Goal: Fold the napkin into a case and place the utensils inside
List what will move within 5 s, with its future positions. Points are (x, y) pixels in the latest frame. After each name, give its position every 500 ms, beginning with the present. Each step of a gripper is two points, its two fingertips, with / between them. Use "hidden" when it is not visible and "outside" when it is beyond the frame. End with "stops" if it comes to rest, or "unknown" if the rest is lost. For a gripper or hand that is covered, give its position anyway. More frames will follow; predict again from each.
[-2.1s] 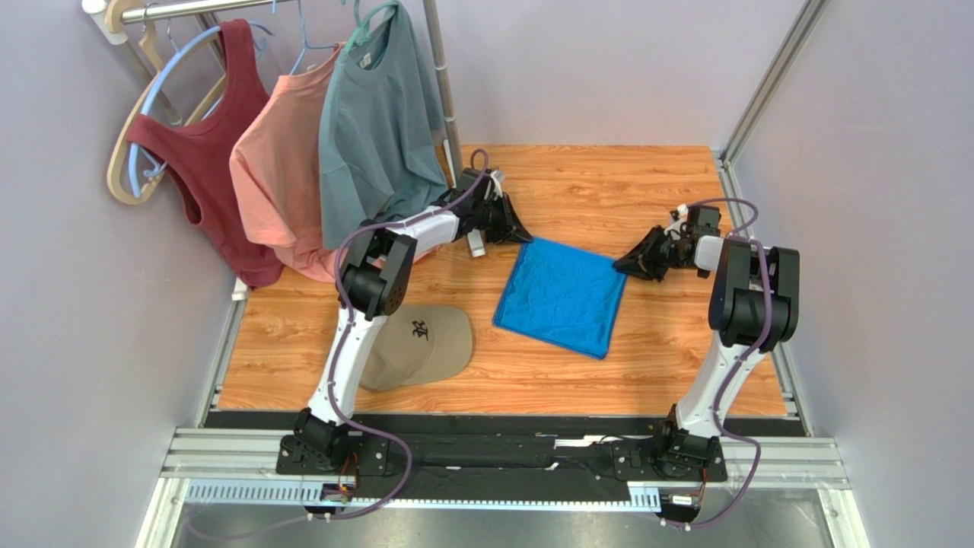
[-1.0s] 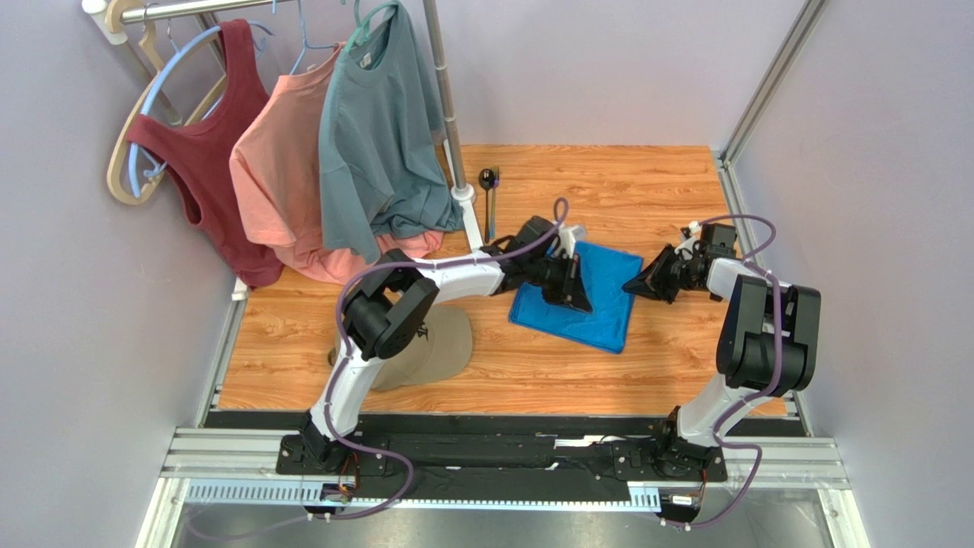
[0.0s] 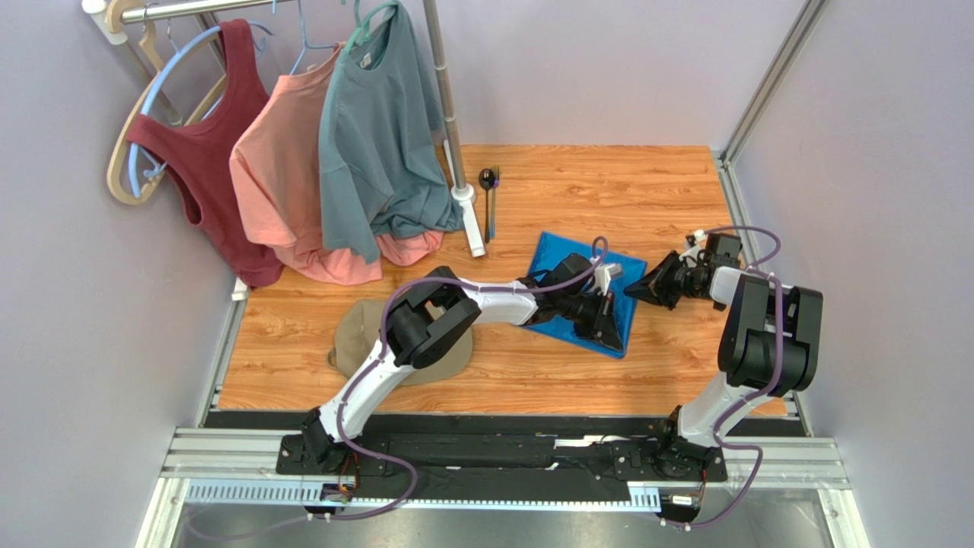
robot's left gripper: (623, 350)/(623, 350) (614, 350)/(614, 350) (601, 342)/(601, 342) (595, 349)/(595, 349) (594, 350)/(594, 350) (594, 351)/(594, 351) (593, 351)/(593, 351) (591, 352)/(591, 352) (590, 352)/(590, 352) stops
robot's right gripper: (627, 289)/(627, 289) (625, 300)/(627, 304) (614, 300)/(619, 312) (629, 274)/(633, 287) (630, 281)/(639, 295) (599, 313)/(607, 326) (593, 314)/(603, 326) (599, 312)/(607, 324) (618, 291)/(623, 304) (639, 267)/(645, 281) (648, 245)/(661, 258)

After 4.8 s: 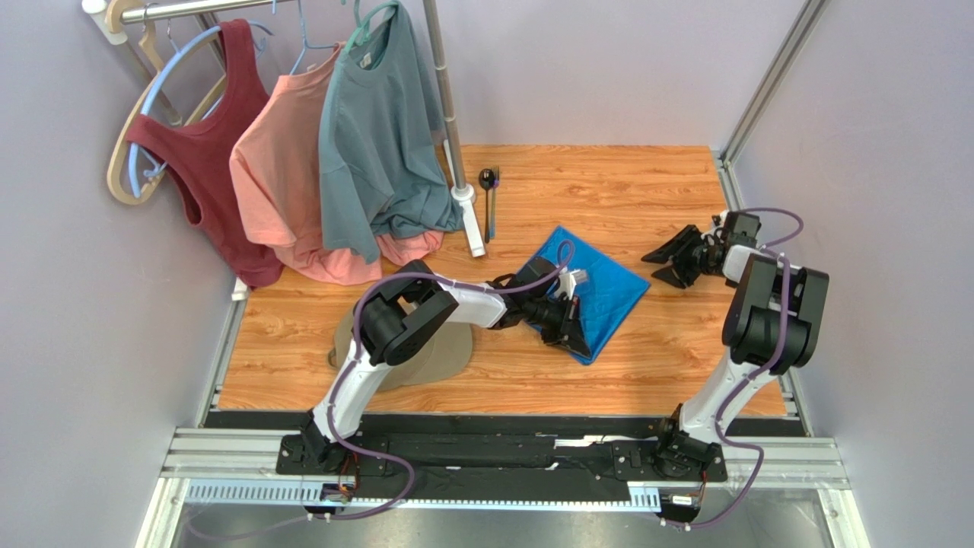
blue cloth napkin: (580, 295) (577, 300) (569, 299) (567, 299) (570, 301) (567, 301) (567, 312) stops
robot's left gripper: (590, 357)/(590, 357) (579, 345)/(583, 346) (540, 289)/(540, 289) (539, 320)/(539, 320) (575, 345)/(575, 345) (536, 296)/(536, 296) (567, 343)/(567, 343) (573, 335)/(573, 335) (570, 327)/(570, 327) stops
robot's right gripper: (645, 258)/(654, 272) (617, 267)/(632, 278) (580, 328)/(582, 329) (599, 305)/(601, 306) (614, 282)/(632, 290) (582, 315)/(589, 319) (591, 269)/(608, 274) (634, 308)/(644, 313) (635, 317)/(646, 322) (636, 320)/(647, 325) (641, 323)/(642, 323)

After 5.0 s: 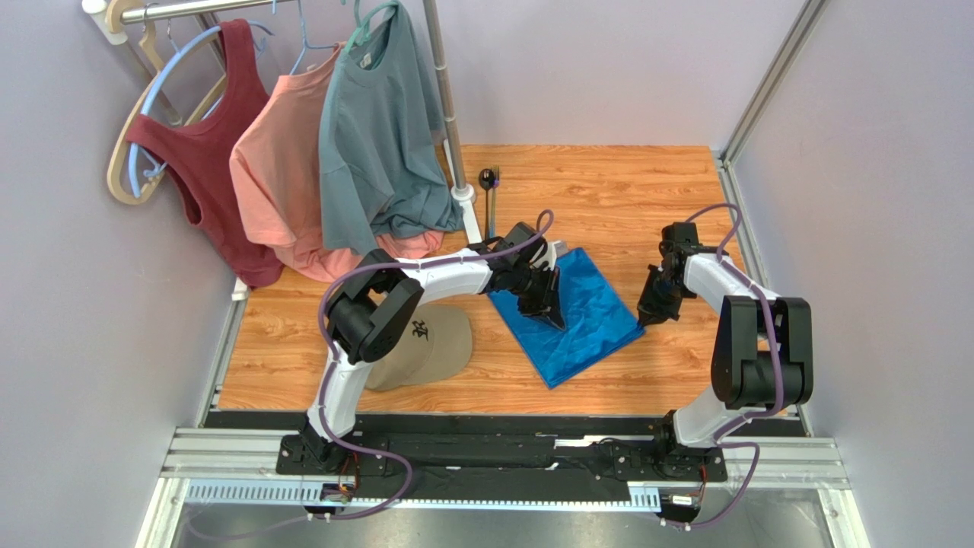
blue cloth napkin: (566, 315) (595, 324) (606, 335) stops
robot's left gripper: (564, 328)/(564, 328) (575, 310)/(575, 310) (569, 325)/(569, 325) (500, 313)/(500, 313) (496, 321)/(496, 321) (498, 320)/(498, 320) (500, 320)/(500, 320) (525, 309)/(526, 309) (544, 320)/(544, 320) (536, 334)/(536, 334) (536, 334)/(536, 334)
robot's right gripper: (642, 323)/(642, 323) (665, 310)/(665, 310) (645, 304)/(645, 304) (558, 313)/(558, 313) (538, 316)/(538, 316) (536, 320)/(536, 320) (535, 326)/(537, 326) (546, 304)/(560, 307) (577, 291)/(580, 293) (577, 285)/(581, 287) (580, 281)/(584, 284)

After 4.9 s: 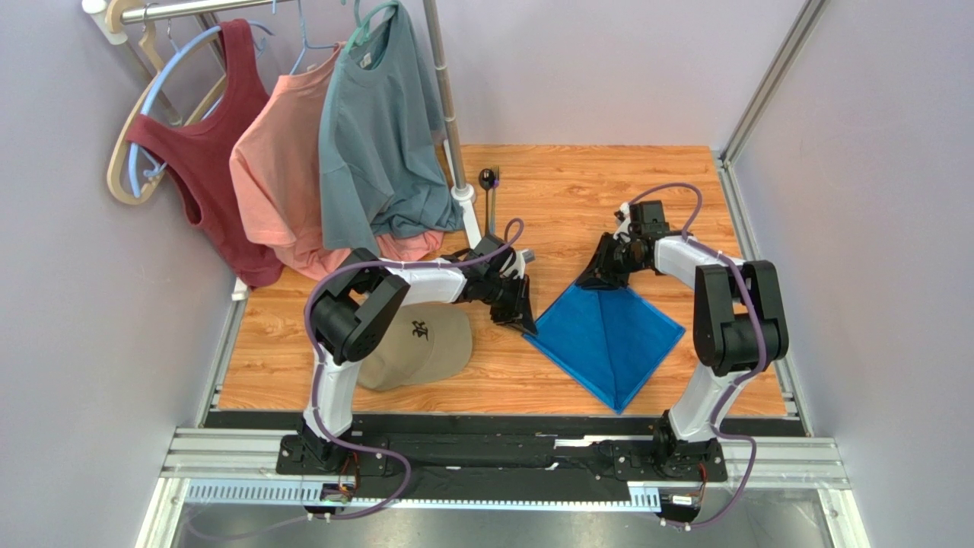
blue cloth napkin: (606, 336) (604, 332) (603, 323) (603, 322) (603, 320) (603, 320) (603, 320) (598, 313) (594, 306) stops
robot's left gripper: (536, 334)/(536, 334) (536, 332)/(536, 332) (536, 324)/(536, 324) (535, 323)/(535, 323) (535, 323)/(535, 323) (535, 322)/(535, 322) (535, 322)/(535, 322) (531, 313)/(531, 313) (525, 286)/(527, 286) (542, 290)/(542, 290) (529, 299)/(529, 299)
robot's right gripper: (579, 282)/(583, 285) (583, 272)/(587, 275) (591, 245)/(597, 250) (587, 252)/(594, 258) (575, 257)/(582, 265) (587, 237)/(594, 246) (579, 244)/(588, 254) (577, 236)/(584, 247) (591, 220)/(604, 233) (566, 299)/(579, 313) (556, 318)/(568, 331)

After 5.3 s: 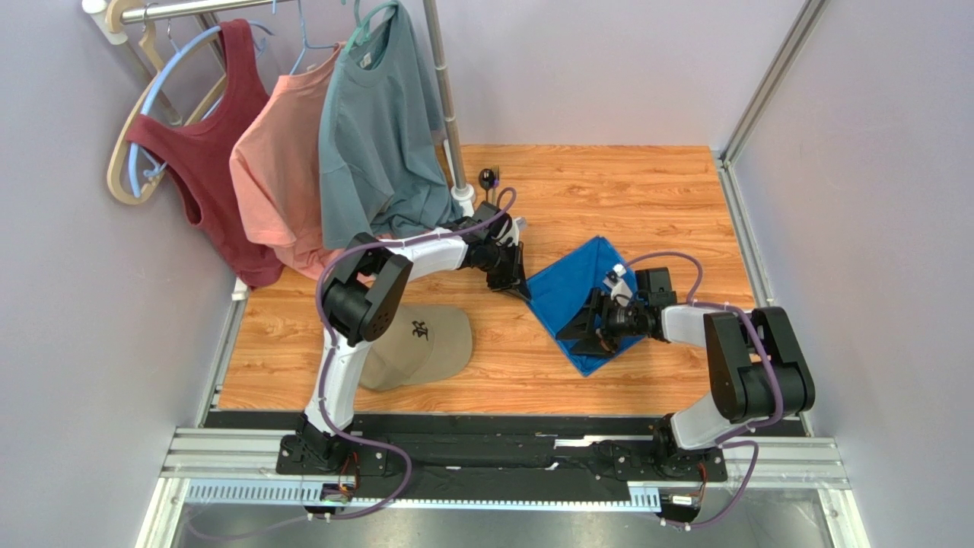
robot's left gripper: (529, 298)/(529, 298) (528, 297)/(528, 297) (528, 297)/(528, 297) (527, 293)/(527, 293) (527, 293)/(527, 293) (527, 293)/(527, 293) (527, 293)/(527, 293) (537, 295)/(539, 295) (587, 362)/(587, 362) (589, 355)/(589, 355) (583, 364)/(583, 364)
robot's right gripper: (556, 335)/(568, 348) (564, 340)/(577, 352) (561, 346)/(573, 358) (569, 346)/(581, 357) (565, 358)/(576, 371) (564, 333)/(577, 343) (573, 350)/(585, 363) (592, 305)/(604, 320) (593, 301)/(604, 317) (591, 303)/(602, 318) (577, 306)/(589, 321)

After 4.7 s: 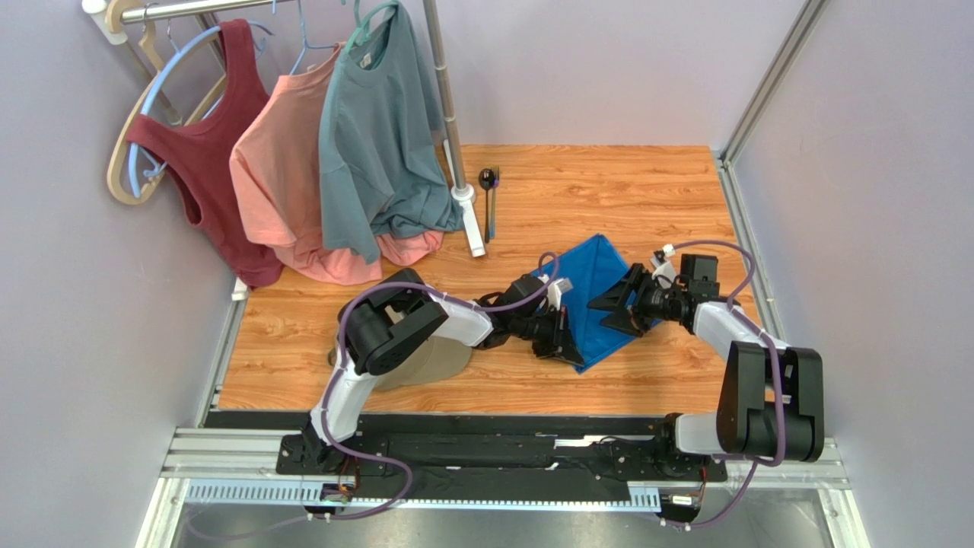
robot's left gripper: (584, 363)/(584, 363) (582, 364)/(586, 364) (581, 365)/(586, 364) (582, 366)/(586, 364) (582, 366)/(586, 365) (582, 366)/(586, 365) (577, 369)/(583, 368) (520, 293)/(542, 292) (488, 276)/(510, 270) (500, 293)/(524, 288) (502, 291)/(519, 284)
robot's right gripper: (588, 304)/(599, 319) (572, 312)/(583, 328) (569, 314)/(578, 331) (573, 288)/(581, 305) (578, 261)/(585, 278) (583, 230)/(590, 247) (599, 185)/(607, 201) (579, 262)/(600, 274) (547, 304)/(573, 298) (559, 328)/(586, 322) (557, 333)/(583, 326)

